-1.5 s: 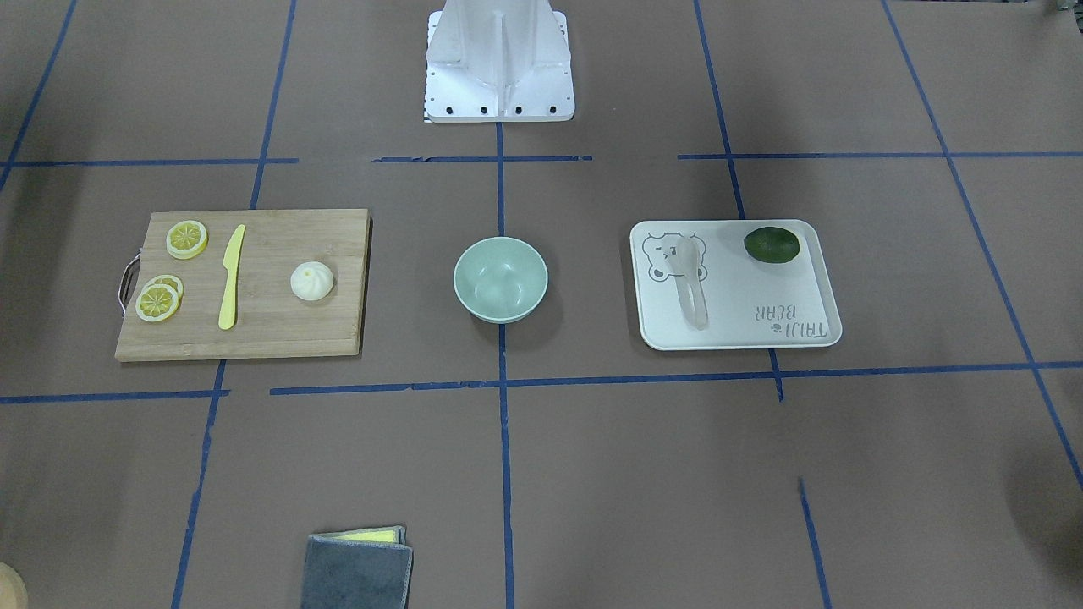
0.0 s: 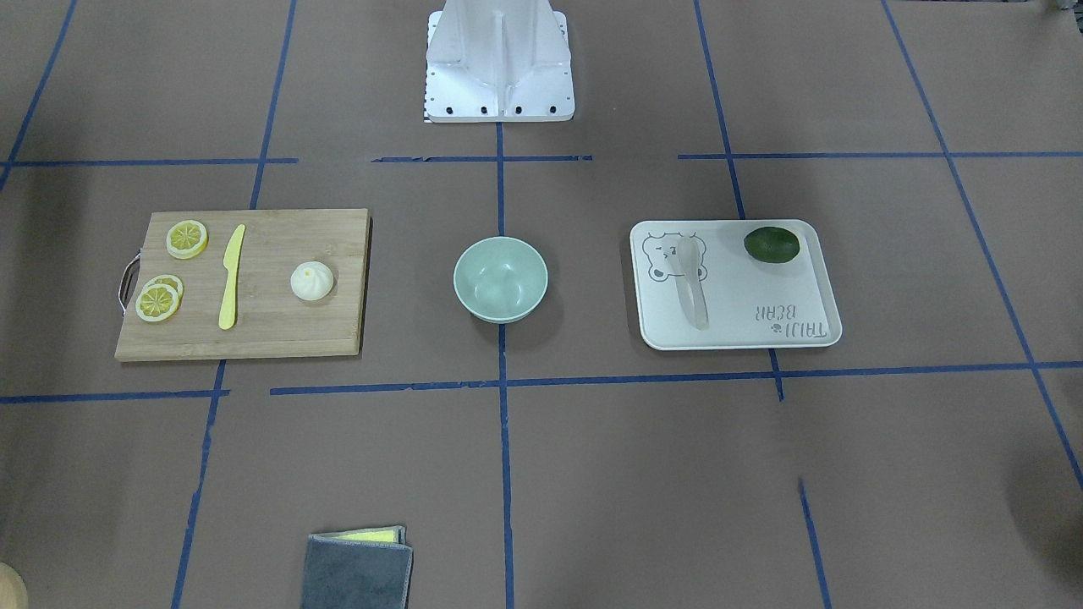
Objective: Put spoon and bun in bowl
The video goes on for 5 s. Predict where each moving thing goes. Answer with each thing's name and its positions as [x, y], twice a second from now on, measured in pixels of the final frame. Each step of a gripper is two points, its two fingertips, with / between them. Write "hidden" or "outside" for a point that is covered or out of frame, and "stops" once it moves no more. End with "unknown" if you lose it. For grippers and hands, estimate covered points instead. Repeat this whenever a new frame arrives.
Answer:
white spoon: [690, 281] [690, 281] [690, 281] [690, 281] [690, 281] [690, 281] [690, 281] [689, 279] [654, 280] [591, 284] [530, 288]
robot's left gripper: outside [1081, 263]/[1002, 227] [870, 264]/[813, 248] [763, 281]/[721, 277] [717, 288]/[679, 287] [712, 292]/[679, 291] [710, 294]/[683, 294] [700, 292]/[690, 292] [649, 278]/[638, 279] [591, 278]/[581, 283] [539, 284]/[531, 289]

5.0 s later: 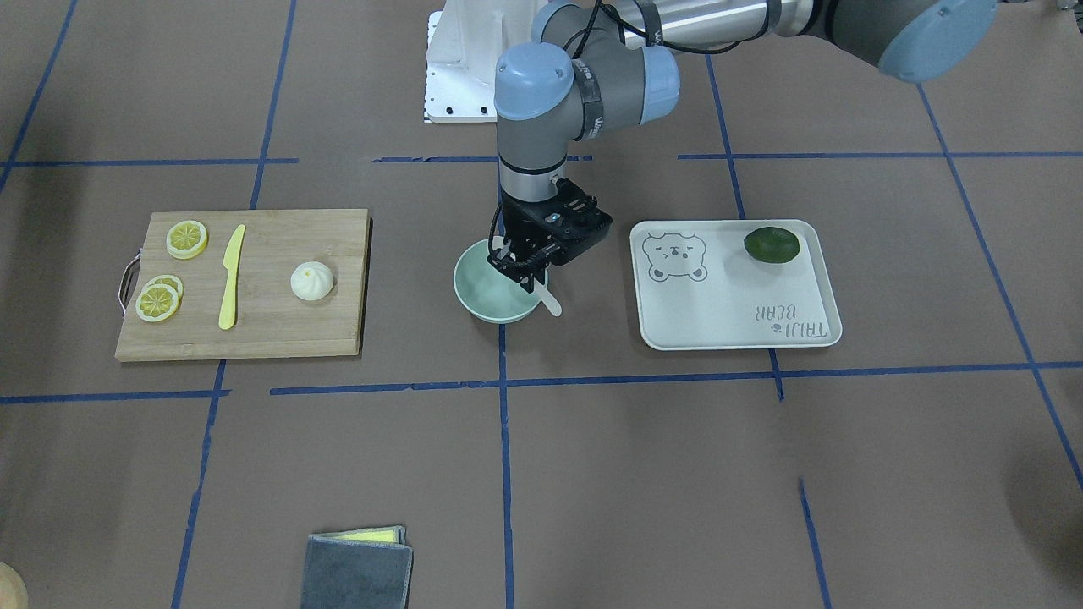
robot's left gripper: [540, 284]/[531, 289] [533, 282]/[521, 290] [547, 268]/[511, 283] [623, 246]/[558, 248] [808, 261]/[730, 247] [1056, 290]/[969, 277] outside outside outside stops
robot's right gripper: outside outside outside outside outside [66, 255]/outside [201, 262]/[125, 282] [313, 258]/[245, 267] [345, 254]/[283, 261] [338, 267]/[279, 273] [330, 275]/[278, 279]

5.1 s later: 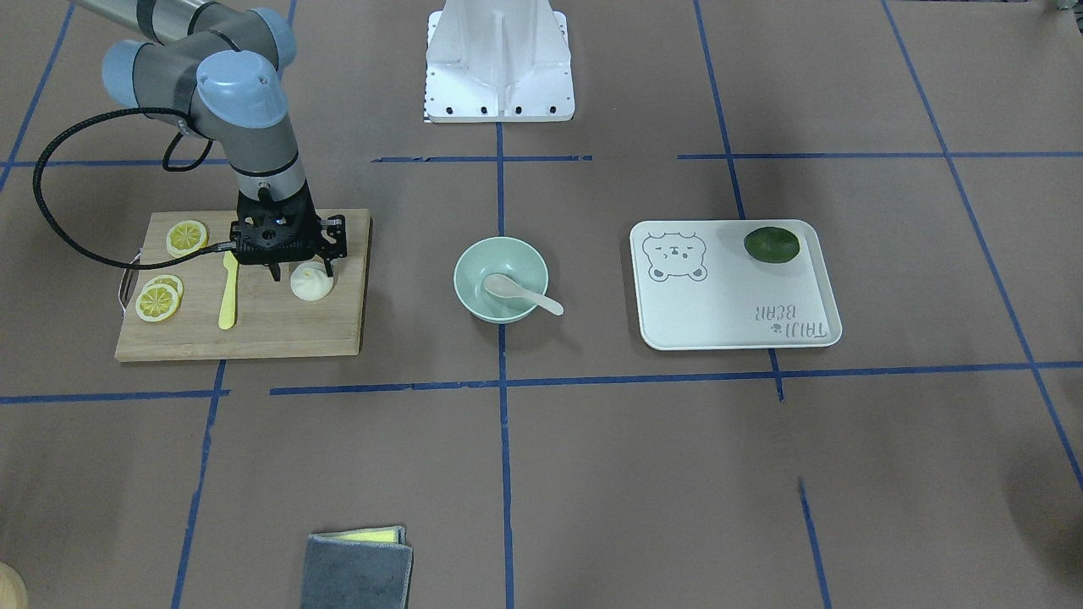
white round bun: [311, 281] [330, 285] [359, 287] [411, 283] [462, 280] [483, 279] stops
robot's right gripper: [330, 276]/[278, 280] [316, 283]/[307, 284] [368, 277]/[361, 278] [468, 275]/[462, 275] [506, 274]/[489, 273] [527, 270]/[463, 268] [437, 314]/[364, 320] [171, 351]/[81, 375] outside outside outside

